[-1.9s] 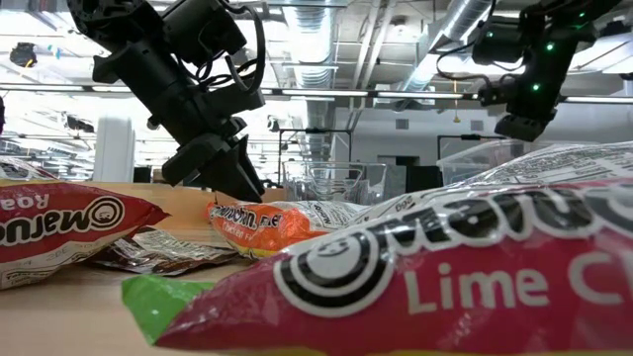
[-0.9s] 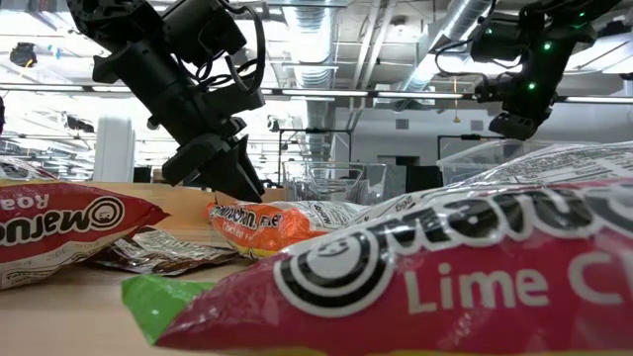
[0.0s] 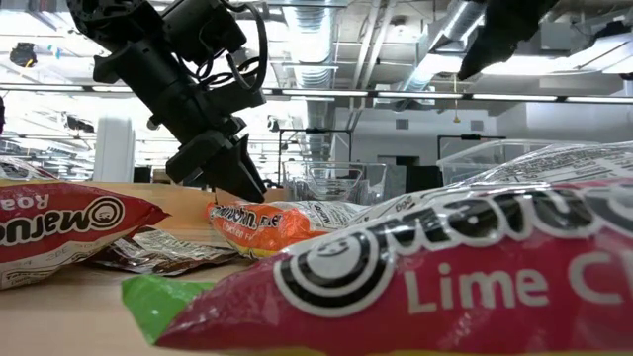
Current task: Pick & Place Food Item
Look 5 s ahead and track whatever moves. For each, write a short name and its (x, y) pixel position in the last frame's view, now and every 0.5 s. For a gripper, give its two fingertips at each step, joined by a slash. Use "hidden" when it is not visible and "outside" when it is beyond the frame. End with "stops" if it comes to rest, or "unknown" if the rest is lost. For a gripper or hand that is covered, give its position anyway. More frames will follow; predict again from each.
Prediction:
pink and green ramen packet: hidden hidden hidden hidden hidden hidden hidden hidden hidden (507, 190) (506, 168)
robot's right gripper: (462, 72)/(460, 78) (484, 67)/(477, 76) (484, 118)/(480, 121) (479, 157)/(477, 158) (498, 198)/(493, 195) (490, 207)/(486, 204) (498, 220)/(495, 215) (495, 217)/(495, 216) (494, 206)/(494, 206) (487, 174)/(487, 174) (489, 129)/(489, 129)

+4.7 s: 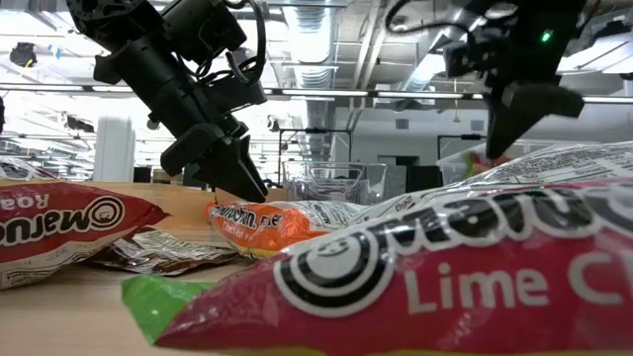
pink and green ramen packet: (507, 190) (505, 154) (514, 148) (504, 110) (506, 85) hidden hidden hidden hidden hidden hidden
robot's right gripper: (488, 156)/(488, 156) (491, 125)/(491, 125) (492, 121)/(492, 121) (482, 68)/(482, 68) (488, 39)/(488, 39) (499, 49)/(499, 49) (500, 53)/(500, 53) (500, 56)/(500, 56) (512, 92)/(512, 92) (512, 92)/(512, 92) (505, 123)/(505, 123)

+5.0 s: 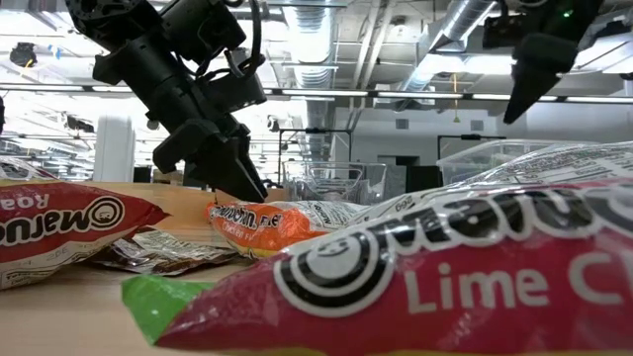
orange ramen packet: (294, 229) (294, 229) (294, 229) (294, 229) (294, 229) (296, 230) (303, 222) (325, 164) (324, 57) (325, 33) (328, 32)
robot's left gripper: (265, 197)/(261, 203) (270, 189)/(260, 193) (252, 161)/(224, 157) (252, 201)/(217, 197) (245, 216)/(211, 208) (229, 222)/(211, 219) (254, 204)/(254, 204) (324, 125)/(324, 125) outside outside outside
robot's right gripper: (505, 123)/(505, 123) (496, 76)/(496, 76) (497, 65)/(497, 65) (495, 64)/(495, 64) (495, 63)/(495, 63) (495, 63)/(495, 63) (483, 48)/(483, 48) (446, 2)/(446, 2) outside outside outside/(370, 18)

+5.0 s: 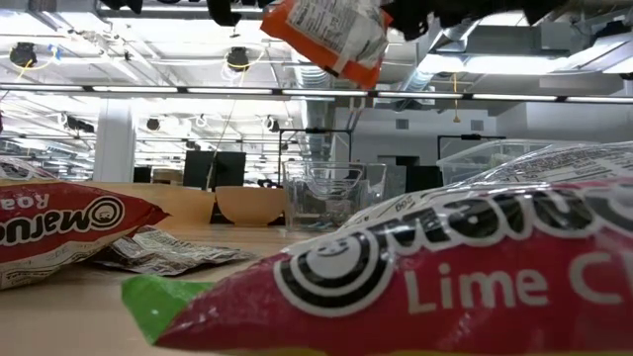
orange ramen packet: (328, 32) (328, 32) (327, 33) (338, 45) (351, 60) (402, 69) (420, 79) (454, 97) (474, 129) (475, 163) (476, 174)
robot's left gripper: outside outside outside outside (302, 41)/(303, 58) (262, 43)/(265, 56) stops
robot's right gripper: outside/(370, 18) (381, 9)/(358, 29) (376, 16)/(368, 23) (373, 20)/(372, 21) (384, 23)/(383, 23) (424, 34)/(424, 35) (426, 48)/(426, 48) (472, 73)/(472, 73) (484, 105)/(484, 105) (468, 150)/(468, 150) (464, 162)/(466, 161)

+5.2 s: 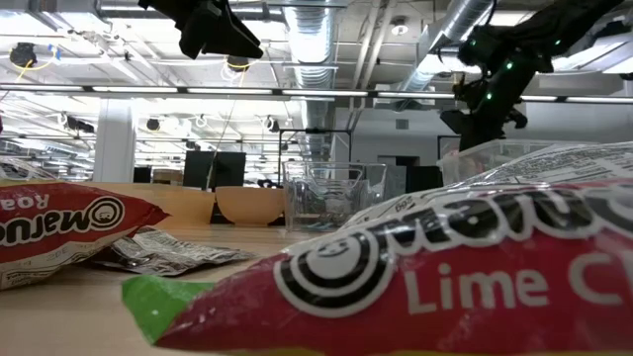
robot's right gripper: (459, 151)/(464, 151) (462, 112)/(471, 112) (469, 76)/(475, 80) (468, 76)/(475, 80) (488, 91)/(485, 103) outside/(627, 128) outside outside outside (484, 164)/(484, 164) (478, 128)/(477, 132)

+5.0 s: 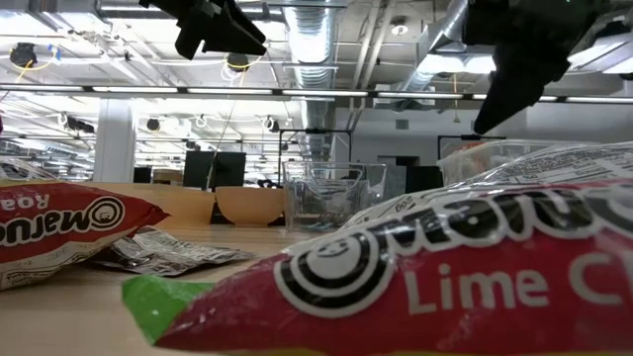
robot's left gripper: (265, 40)/(265, 51) (266, 39)/(266, 50) (273, 28)/(272, 40) (273, 37)/(273, 51) (274, 38)/(273, 51) (279, 32)/(278, 45) (279, 32)/(278, 45) (279, 33)/(277, 46) (278, 33)/(277, 46) (273, 44)/(271, 58) (276, 45)/(273, 58)
robot's right gripper: (478, 128)/(477, 132) (478, 94)/(483, 140) (445, 107)/(494, 158) (445, 123)/(508, 165) (503, 186)/(541, 192) (457, 182)/(507, 191) (466, 215)/(512, 213) (501, 245)/(540, 232) (503, 245)/(530, 236) (508, 246)/(530, 236) (448, 154)/(474, 168)

